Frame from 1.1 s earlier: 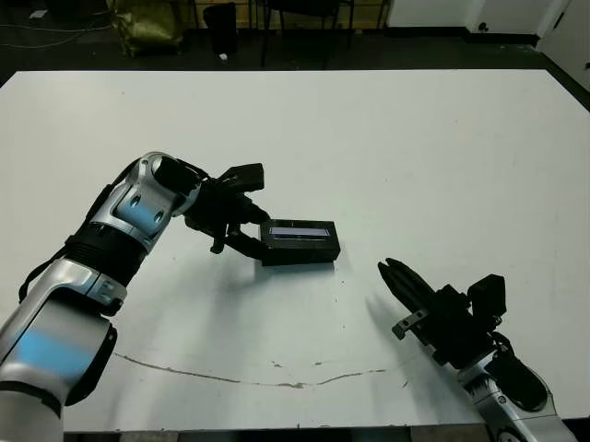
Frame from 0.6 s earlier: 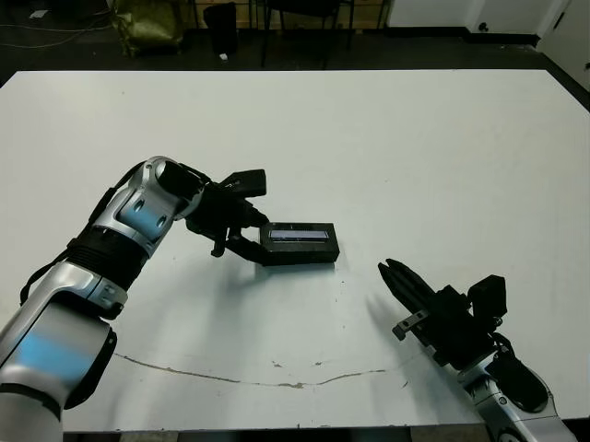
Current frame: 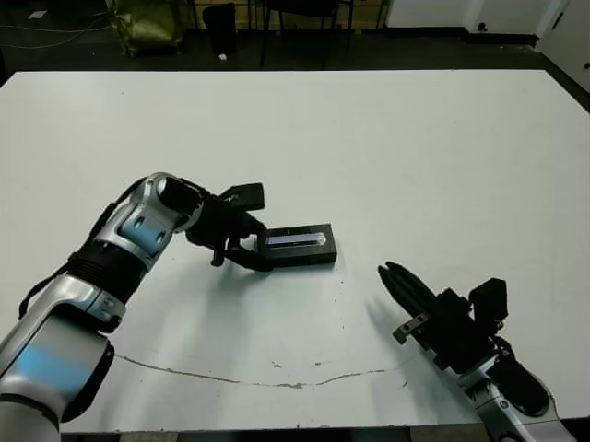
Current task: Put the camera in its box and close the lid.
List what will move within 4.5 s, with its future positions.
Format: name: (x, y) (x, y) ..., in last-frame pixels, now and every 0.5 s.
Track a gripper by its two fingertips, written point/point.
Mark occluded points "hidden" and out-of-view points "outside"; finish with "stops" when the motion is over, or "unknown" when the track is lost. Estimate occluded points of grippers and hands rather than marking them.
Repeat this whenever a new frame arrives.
left gripper: (273, 268)/(267, 229) (255, 276)/(255, 230) (237, 283)/(244, 231) (213, 281)/(217, 226) (190, 230)/(165, 196) (255, 170)/(240, 162) (277, 205)/(267, 201) (292, 230)/(287, 230) (284, 218)/(277, 218) (277, 207)/(270, 208)

